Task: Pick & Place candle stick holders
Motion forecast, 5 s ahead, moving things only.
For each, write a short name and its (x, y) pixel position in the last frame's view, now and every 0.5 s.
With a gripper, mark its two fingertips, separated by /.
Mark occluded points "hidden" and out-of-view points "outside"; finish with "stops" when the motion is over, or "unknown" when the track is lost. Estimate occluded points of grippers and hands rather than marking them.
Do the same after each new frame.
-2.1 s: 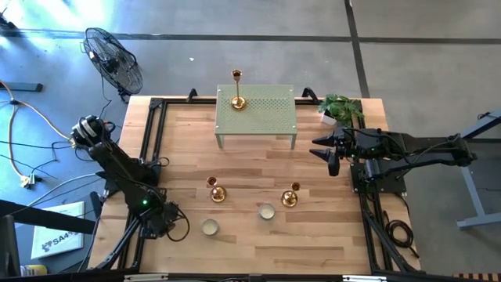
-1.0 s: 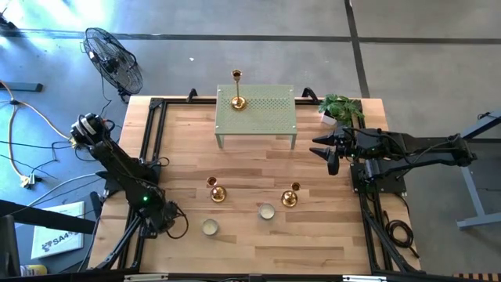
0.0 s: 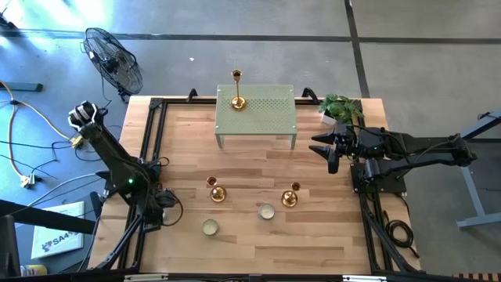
white candle in glass cup: hidden (181, 197) (178, 164) (197, 131) (219, 118) (226, 118) (232, 117) stops
robot's left gripper: (163, 209)/(163, 223) (186, 192)/(185, 207) (183, 156)/(180, 173) (204, 121)/(202, 138) (226, 114)/(221, 128) (235, 115)/(230, 128) (237, 110)/(233, 124) (238, 115)/(234, 128) (238, 114)/(235, 128) (234, 107)/(232, 123) (230, 109)/(228, 125)
robot's right gripper: (308, 146)/(311, 138) (307, 145)/(310, 137) (297, 144)/(300, 137) (294, 151)/(293, 143) (298, 152)/(298, 143) (297, 152)/(297, 143) (296, 156)/(296, 146) stops

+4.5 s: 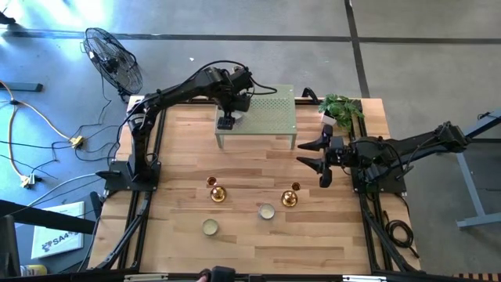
robot's left gripper: (234, 107)/(232, 123) (230, 109)/(228, 125) (214, 96)/(214, 114) (217, 114)/(214, 131) (220, 137)/(209, 154) (214, 137)/(207, 156) (215, 148)/(207, 166) (214, 152)/(206, 170) (213, 157)/(202, 175) stops
robot's right gripper: (296, 158)/(297, 147) (296, 158)/(297, 148) (299, 157)/(300, 146) (306, 151)/(307, 140) (309, 160)/(311, 151) (313, 176)/(314, 166) (306, 198)/(304, 188) (296, 187)/(299, 179) (296, 197)/(297, 188) (294, 197)/(295, 189) (293, 194)/(293, 186)

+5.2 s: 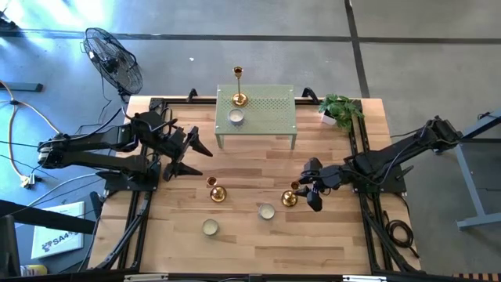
gold candlestick holder: (290, 195) (290, 194) (290, 194) (290, 194) (287, 186) (287, 138) (281, 79) (270, 73) (265, 85) (261, 89) (260, 89)
robot's left gripper: (213, 157)/(203, 174) (213, 157)/(203, 175) (213, 157)/(203, 174) (212, 159)/(203, 176) (212, 159)/(203, 176) (214, 151)/(208, 169) (213, 147)/(209, 165) (198, 124)/(200, 142) (187, 113)/(193, 131) stops
robot's right gripper: (292, 194)/(293, 185) (290, 192)/(291, 183) (290, 191)/(291, 183) (290, 188)/(290, 183) (288, 179)/(289, 174) (296, 134)/(297, 128) (288, 71)/(290, 66) (269, 61)/(272, 56) (261, 73)/(263, 69) (257, 77)/(259, 73) (256, 76)/(258, 73)

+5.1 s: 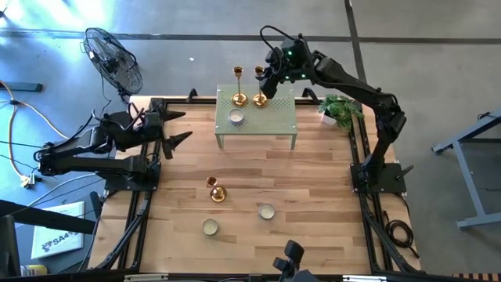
robot's left gripper: (187, 114)/(193, 132) (187, 115)/(193, 133) (187, 115)/(193, 133) (187, 115)/(193, 133) (191, 124)/(194, 143) (191, 134)/(192, 151) (189, 137)/(191, 154) (184, 138)/(184, 155) (179, 137)/(180, 155) stops
robot's right gripper: (256, 77)/(259, 73) (256, 78)/(261, 69) (263, 64)/(268, 53) (291, 117)/(286, 106) (299, 156)/(291, 145) (293, 166)/(284, 153) (276, 145)/(275, 132) (252, 144)/(255, 133) (249, 141)/(253, 130) (250, 143)/(254, 130) (251, 146)/(257, 127)

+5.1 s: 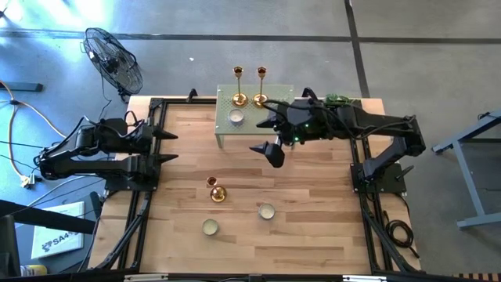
robot's left gripper: (179, 138)/(179, 156) (179, 138)/(179, 156) (179, 141)/(178, 159) (178, 146)/(176, 164) (178, 151)/(175, 168) stops
robot's right gripper: (251, 148)/(257, 127) (271, 183)/(270, 159) (270, 203)/(268, 180) (266, 214)/(266, 191) (261, 217)/(267, 196) (266, 212)/(283, 200) (261, 217)/(278, 206) (260, 217)/(276, 205) (259, 221)/(275, 209) (255, 226)/(269, 214) (256, 221)/(271, 210)

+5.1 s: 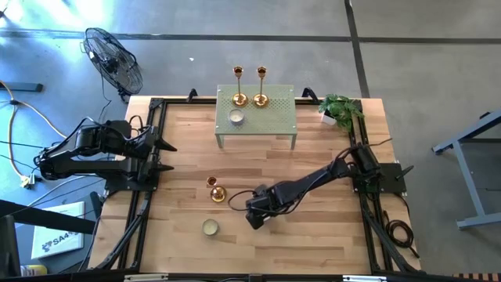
robot's right gripper: (257, 220)/(272, 209) (266, 217)/(281, 206) (265, 215)/(280, 204) (261, 212)/(276, 201) (261, 212)/(276, 201) (262, 213)/(278, 202) (263, 212)/(279, 202) (265, 210)/(277, 203) (268, 208)/(280, 200) (271, 175)/(284, 168) (269, 130)/(282, 123)

